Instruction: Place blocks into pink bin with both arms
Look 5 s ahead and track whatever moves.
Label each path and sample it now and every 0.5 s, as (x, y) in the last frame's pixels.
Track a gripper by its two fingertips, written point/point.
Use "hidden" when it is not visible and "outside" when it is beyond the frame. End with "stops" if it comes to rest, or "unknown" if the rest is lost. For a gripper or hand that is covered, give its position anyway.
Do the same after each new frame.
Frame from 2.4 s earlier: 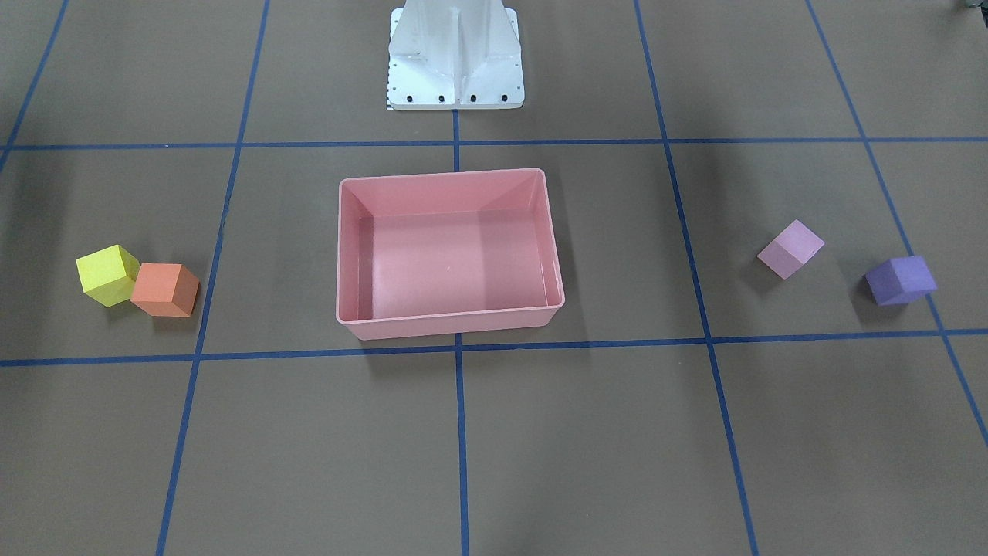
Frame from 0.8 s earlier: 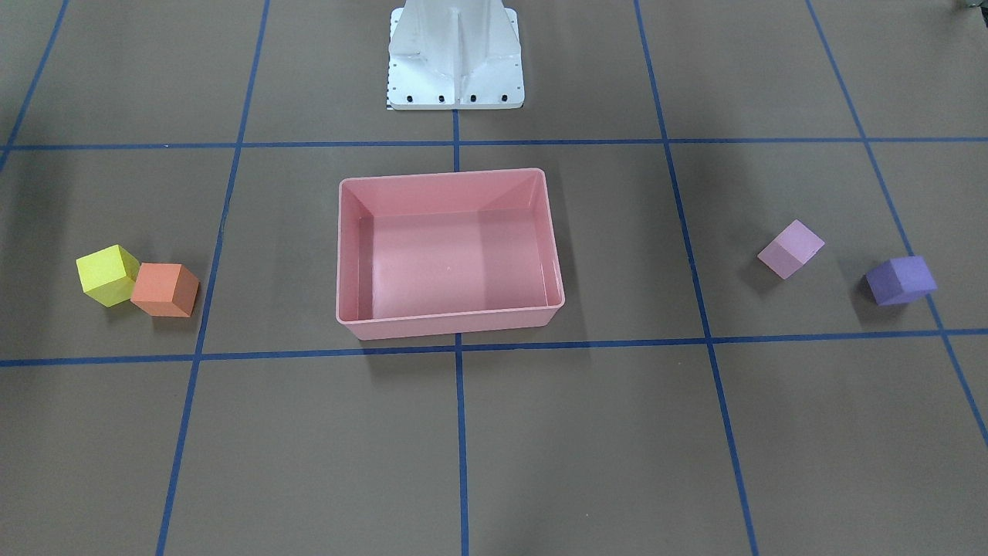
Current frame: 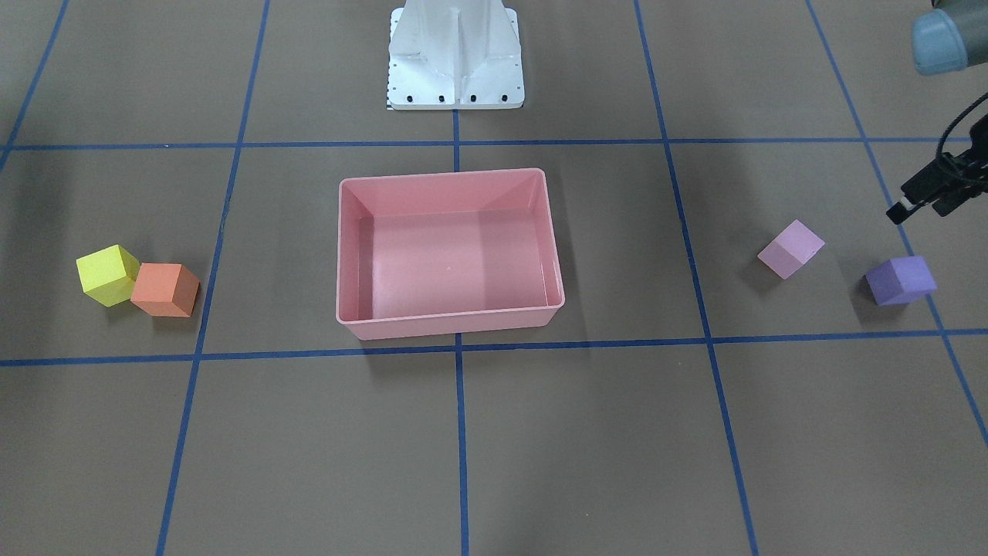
light pink block: (790, 249) (790, 249) (790, 249) (790, 249) (790, 249) (789, 250) (785, 251) (749, 247) (712, 242) (669, 233) (604, 214)
robot's left gripper: (938, 213)/(895, 219) (857, 217)/(817, 234) (834, 216)/(795, 236) (832, 231)/(793, 250) (828, 236)/(789, 255) (811, 241)/(773, 261) (801, 247)/(771, 263) (791, 237)/(766, 250) (746, 236)/(719, 252) (690, 230)/(661, 248) (621, 210)/(592, 228)
robot's right gripper: outside outside outside outside outside outside outside outside outside outside (99, 278)/(39, 285)

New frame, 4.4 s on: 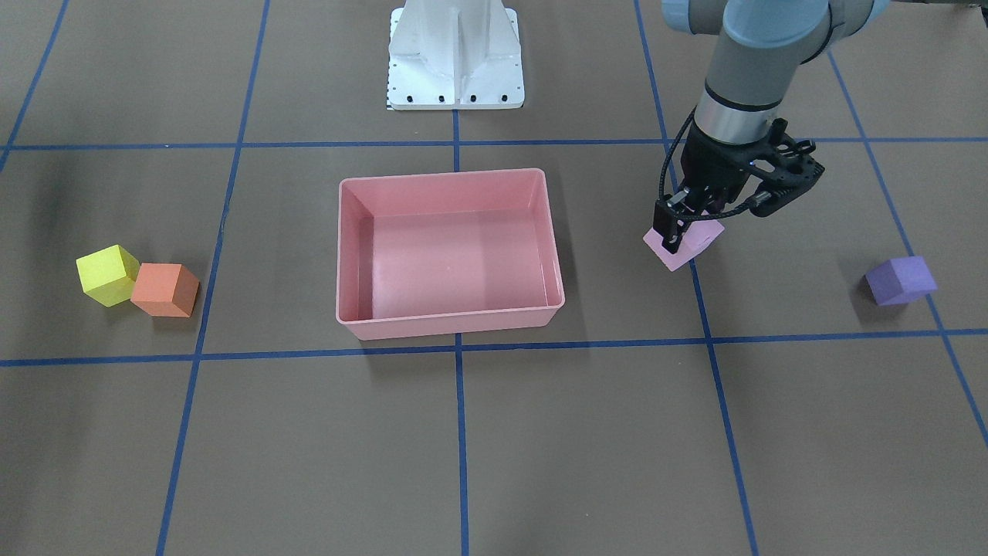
light pink block: (684, 238) (618, 218) (585, 208) (574, 204) (574, 205) (575, 205) (576, 205) (570, 205) (536, 202) (490, 203) (442, 217)
robot's left gripper: (701, 232)/(672, 250) (637, 216)/(608, 234) (596, 201)/(566, 218) (590, 199)/(561, 216) (590, 200)/(561, 217) (592, 201)/(563, 217) (593, 201)/(564, 218) (594, 201)/(565, 218) (574, 200)/(545, 217) (491, 192)/(462, 209) (479, 184)/(432, 208)
robot's right gripper: outside (77, 274)/(18, 281) (143, 291)/(83, 298) (171, 302)/(112, 309) (176, 307)/(117, 314) (181, 307)/(122, 315) (183, 307)/(125, 314) (188, 300)/(131, 307) (196, 292)/(140, 298) (198, 289)/(142, 295) (195, 291)/(150, 296)

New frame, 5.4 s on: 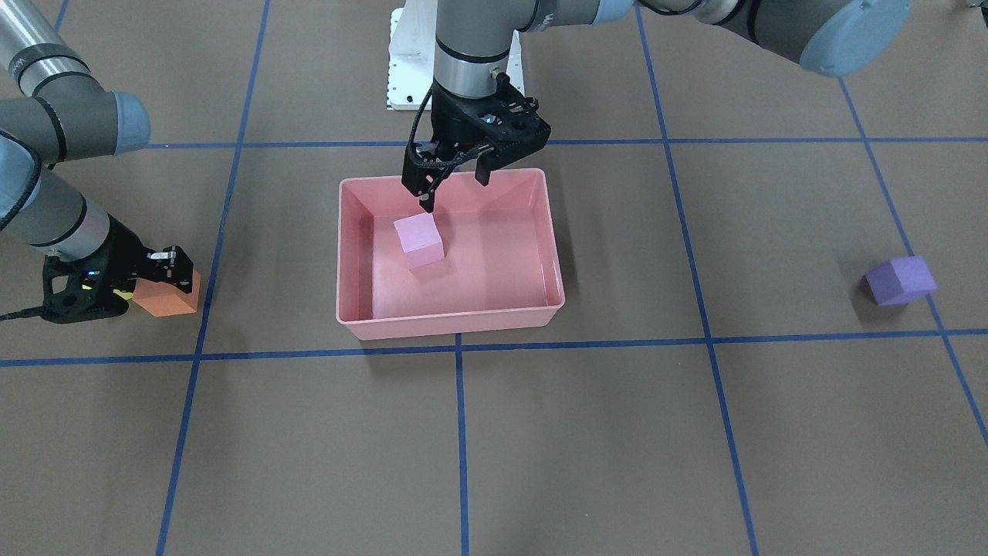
orange block: (167, 289) (205, 275) (243, 261) (311, 255) (415, 258) (499, 261) (499, 259) (503, 262) (510, 270) (518, 279) (523, 284)
robot's left gripper: (480, 185)/(430, 209) (526, 209)/(467, 225) (666, 242)/(601, 249) (843, 244)/(773, 242) (963, 226)/(891, 220) (972, 220)/(906, 220) (974, 238)/(922, 243) (980, 252)/(930, 258) (968, 261)/(919, 267) (949, 270)/(901, 276) (935, 272)/(889, 277)
robot's right gripper: (189, 289)/(152, 295) (169, 283)/(128, 287) (227, 266)/(183, 272) (354, 243)/(311, 248) (484, 255)/(444, 259) (522, 259)/(484, 263) (522, 258)/(484, 262) (521, 256)/(482, 260) (530, 252)/(472, 257) stops

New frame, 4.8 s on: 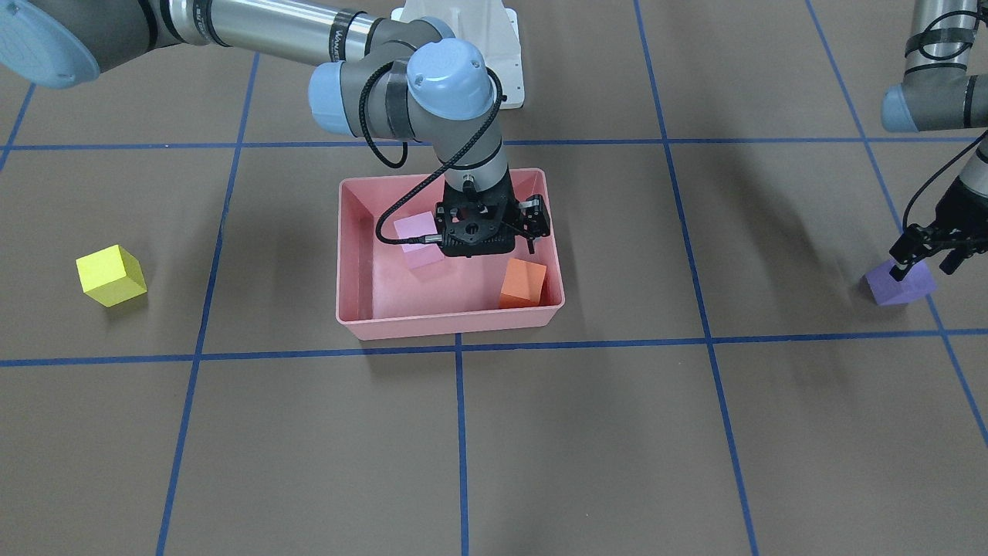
purple block: (900, 280) (897, 280) (895, 281) (892, 280) (889, 275) (836, 275) (782, 275) (708, 266) (627, 256) (536, 236) (466, 219)
robot's left gripper: (943, 272)/(896, 277) (924, 273)/(879, 278) (910, 275)/(866, 280) (898, 279)/(868, 282) (895, 273)/(866, 276) (893, 261)/(862, 267) (808, 266)/(776, 275) (684, 260)/(649, 271) (635, 250)/(599, 261) (554, 232)/(518, 243) (448, 202)/(412, 211)
robot's right gripper: (531, 253)/(473, 256) (529, 257)/(470, 260) (476, 270)/(415, 272) (348, 272)/(284, 274) (158, 265)/(84, 276) (67, 251)/outside (77, 260)/(10, 279) (116, 257)/(56, 280) (129, 255)/(71, 279) (137, 259)/(80, 282) (135, 261)/(79, 283)

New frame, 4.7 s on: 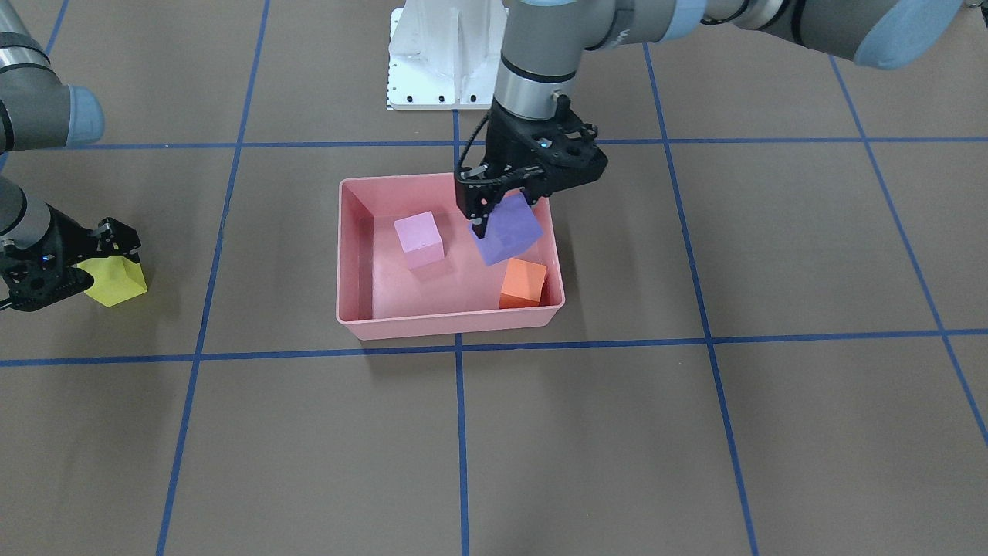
purple block: (505, 229) (447, 214) (402, 216) (387, 255) (381, 270) stops
yellow block: (110, 275) (112, 276) (110, 278) (96, 285) (100, 282) (180, 269) (329, 247) (407, 228) (465, 211) (485, 220) (494, 236)
robot's left gripper: (518, 224)/(481, 235) (430, 198)/(394, 207) (423, 200)/(380, 211) (435, 204)/(378, 219) (523, 225)/(459, 238) (717, 250)/(647, 253) (836, 269)/(765, 262) (879, 264)/(808, 254) (888, 258)/(818, 250) (895, 252)/(826, 245) (900, 247)/(834, 241)
robot's right gripper: (137, 260)/(80, 282) (136, 262)/(81, 284) (130, 271)/(94, 285) (115, 279)/(77, 293) (106, 276)/(68, 290) (181, 267)/(139, 278) (353, 244)/(310, 248) (452, 213)/(412, 215) (494, 200)/(457, 203) (506, 200)/(453, 205) (460, 203)/(396, 205)

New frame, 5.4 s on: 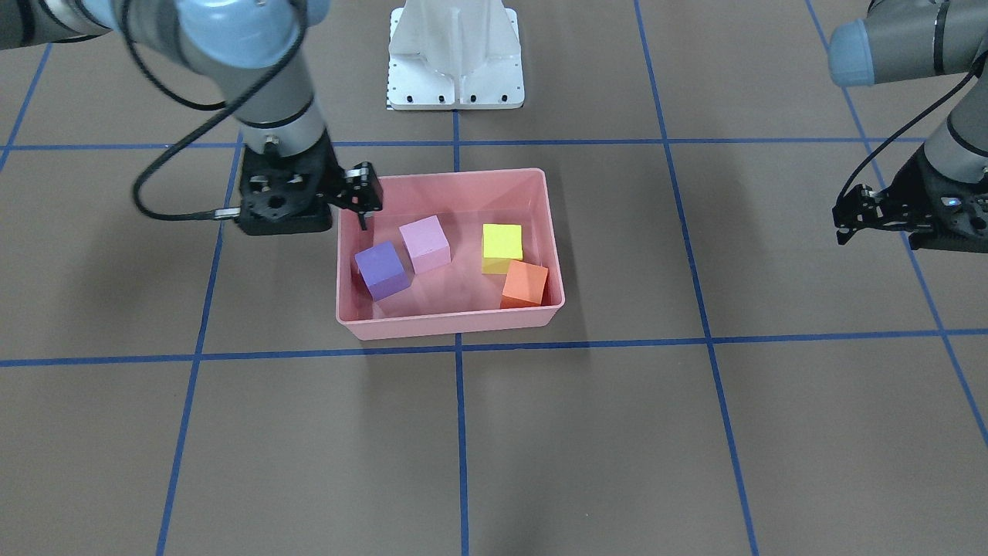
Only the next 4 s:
robot's left gripper: (910, 245)/(842, 239) outside/(957, 220) outside outside outside stops
robot's right gripper: (365, 227)/(297, 231) (106, 264)/(26, 284) outside outside outside outside outside outside outside

